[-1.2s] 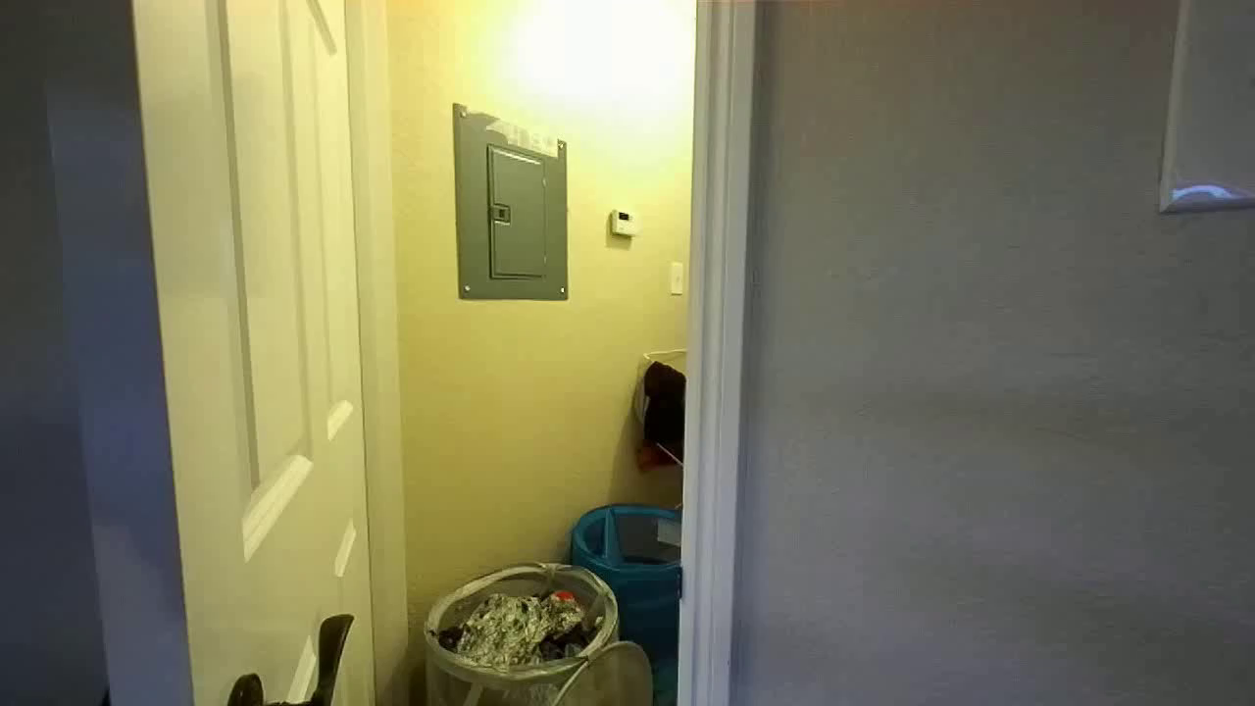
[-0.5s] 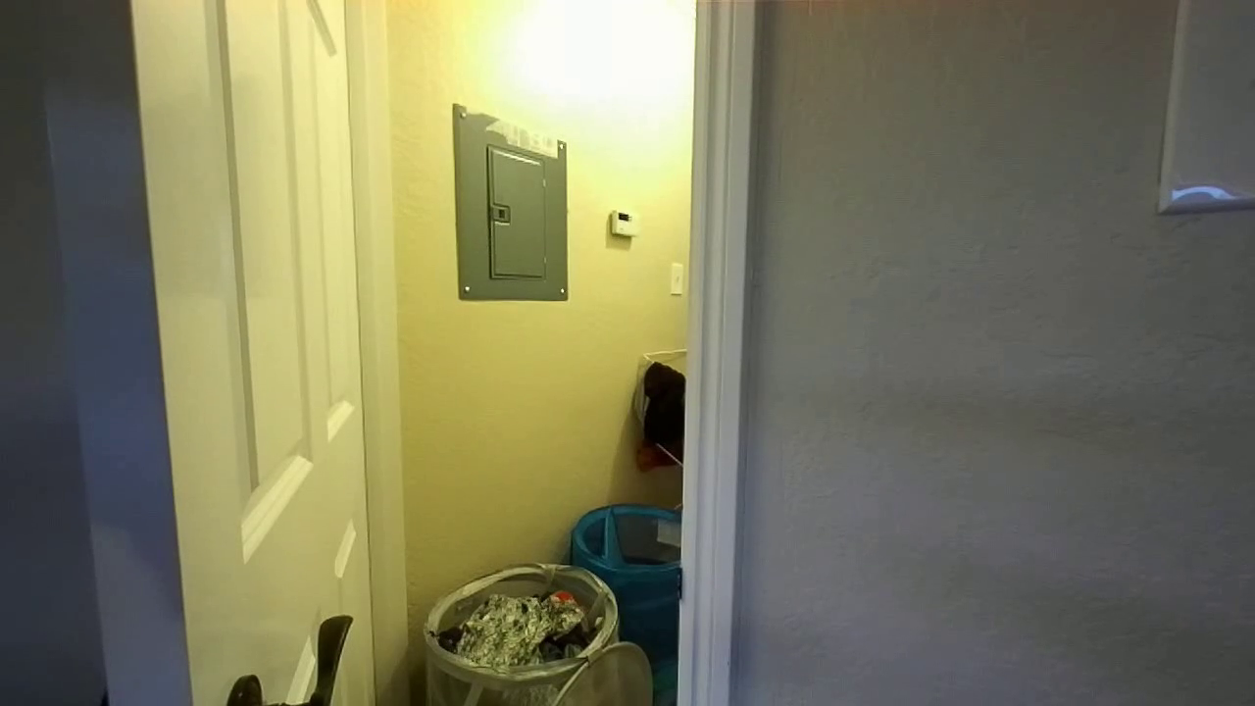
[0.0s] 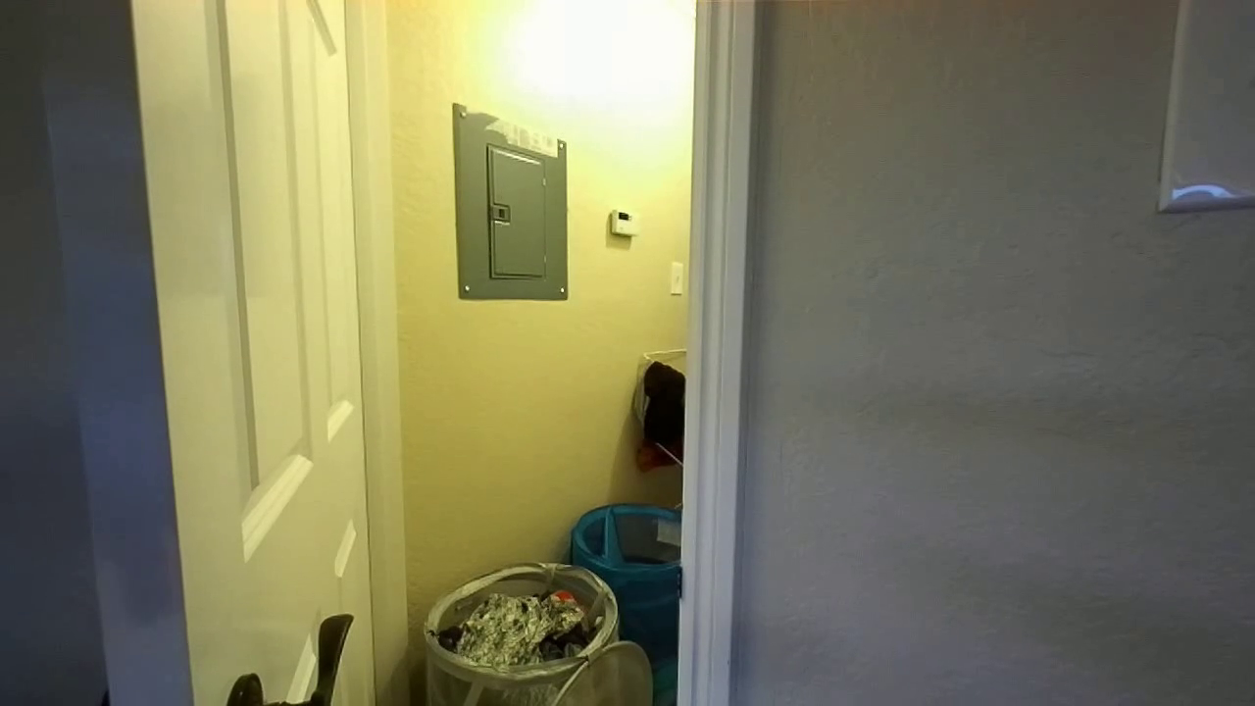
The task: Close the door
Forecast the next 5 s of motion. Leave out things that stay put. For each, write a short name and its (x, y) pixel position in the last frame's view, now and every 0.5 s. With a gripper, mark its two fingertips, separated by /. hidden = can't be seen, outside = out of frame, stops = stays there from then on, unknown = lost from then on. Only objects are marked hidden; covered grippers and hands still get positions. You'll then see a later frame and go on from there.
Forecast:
white paneled door: (220, 349) (220, 349) (220, 349) (220, 349) (220, 349) (227, 349) (278, 351) (377, 353) (431, 353) (463, 353) (485, 353)
black robot gripper: outside outside outside outside (51, 294)/(27, 288) (77, 277)/(60, 268) (182, 277)/(166, 268) (316, 278)/(299, 273) (380, 282)/(362, 278) (426, 294)/(410, 290) (474, 316)/(460, 312)

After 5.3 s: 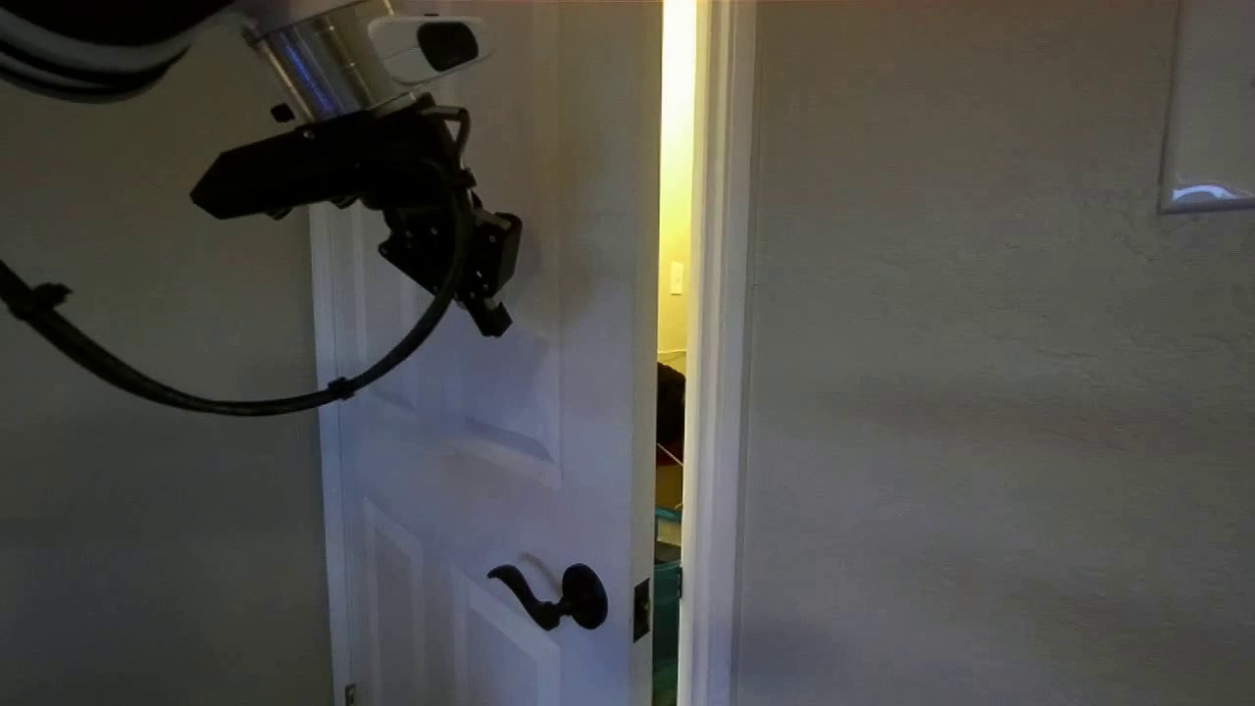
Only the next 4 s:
black robot gripper: (500, 328)/(486, 324) (539, 346)/(527, 342) (582, 365)/(570, 361) (625, 385)/(613, 379) (630, 388)/(618, 382) (633, 391)/(621, 383) (621, 397)/(609, 391) (517, 450)/(495, 437) (335, 547)/(280, 522)

